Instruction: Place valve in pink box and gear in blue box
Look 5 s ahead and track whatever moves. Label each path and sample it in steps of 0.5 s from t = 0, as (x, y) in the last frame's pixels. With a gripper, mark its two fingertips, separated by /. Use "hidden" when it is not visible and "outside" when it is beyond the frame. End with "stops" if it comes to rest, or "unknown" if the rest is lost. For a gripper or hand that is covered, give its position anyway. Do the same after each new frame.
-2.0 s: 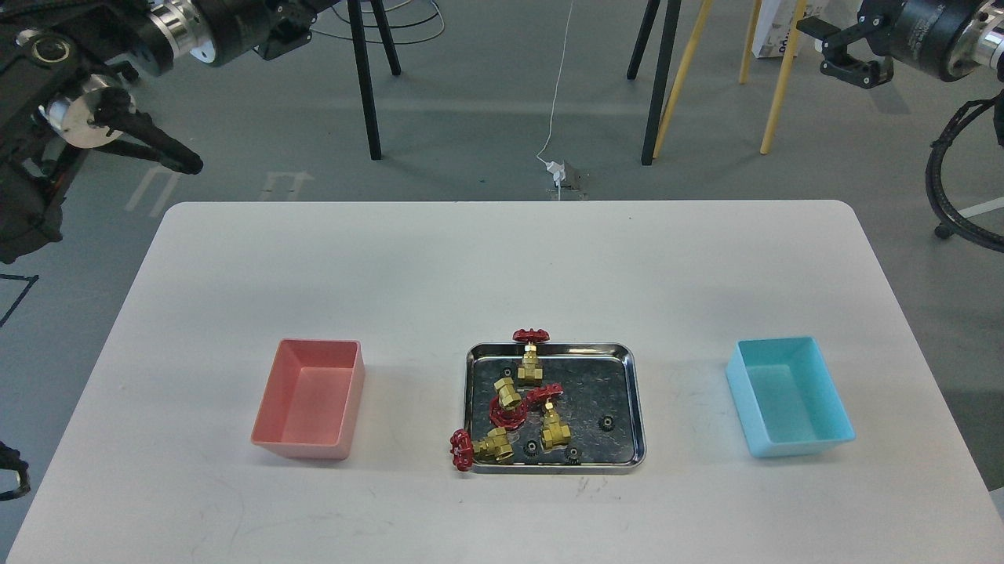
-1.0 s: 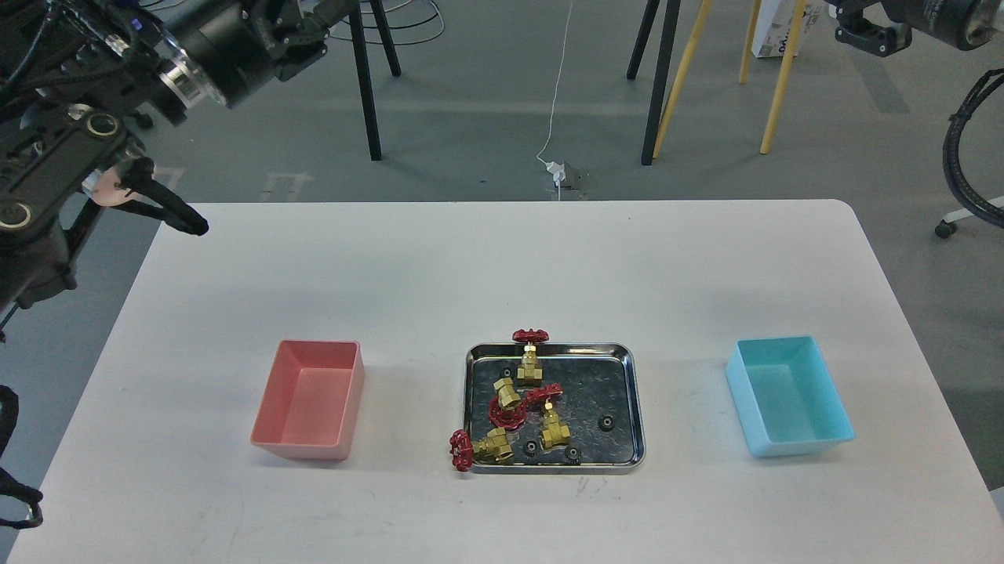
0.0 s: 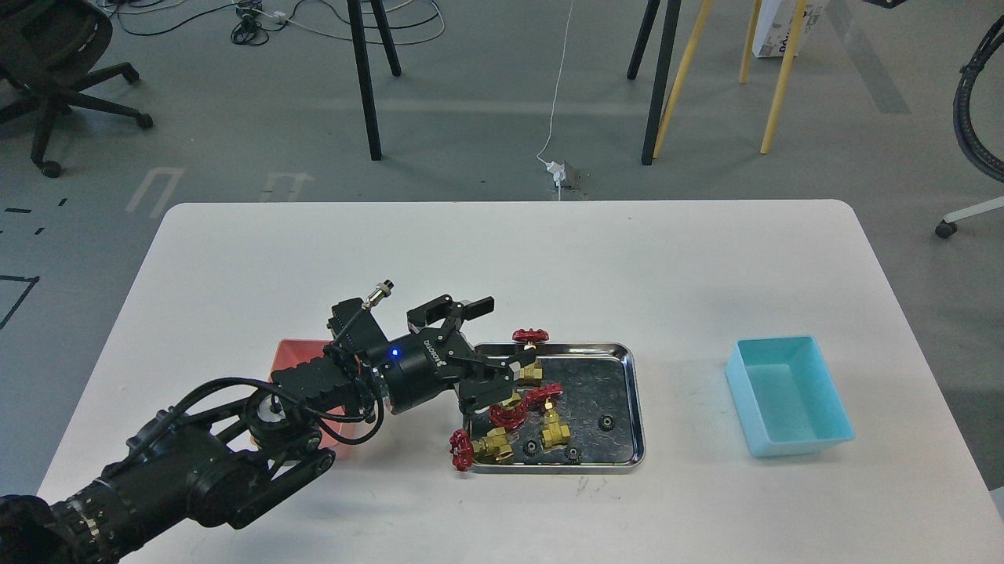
brass valve with red handwheel: (507, 403) (507, 403) (507, 403) (503, 400) (447, 345) (357, 327) (305, 363) (302, 380) (323, 409) stops
robot's left gripper: (528, 353)/(489, 308) (544, 411)/(506, 368) (536, 405)/(506, 372) (520, 387)/(511, 377) (471, 330)/(460, 321) (344, 307)/(332, 300) (298, 335)/(283, 329) (305, 362)/(282, 354) (319, 363)/(274, 350) (107, 40)/(123, 103) outside
robot's right gripper: outside outside outside outside outside outside outside outside outside outside/(695, 44) (609, 288)/(654, 255)

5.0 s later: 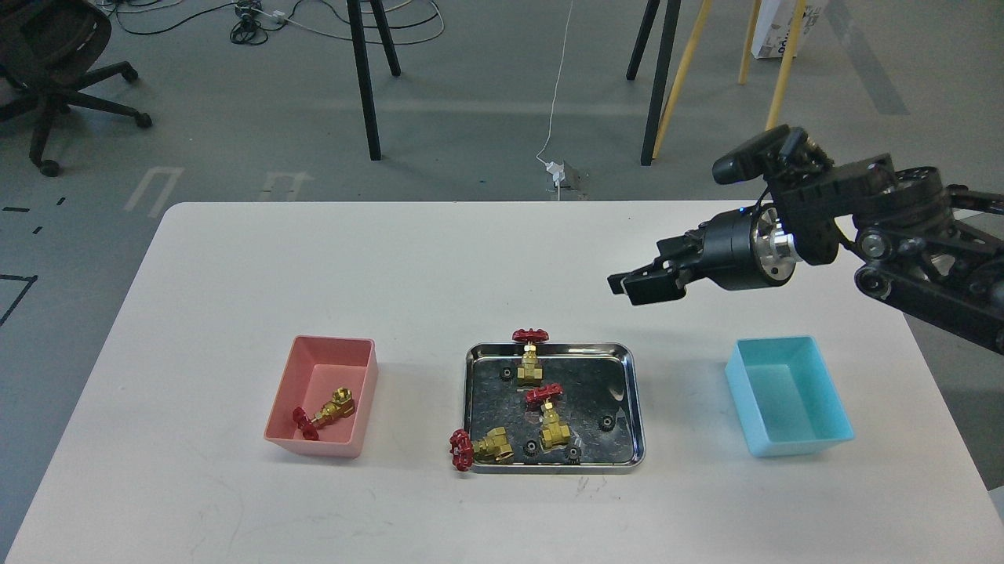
small black gear: (606, 423) (606, 423) hidden hidden hidden hidden (681, 290) (764, 338) (792, 389) (775, 408) (775, 409)
robot's right gripper: (610, 295)/(653, 261) (592, 423)/(617, 369) (596, 444)/(615, 398) (594, 436)/(608, 399) (593, 439)/(604, 412) (596, 435)/(602, 421) (591, 353)/(596, 346) (771, 330)/(779, 326) (777, 396)/(808, 378) (747, 289)/(799, 279) outside/(802, 30)

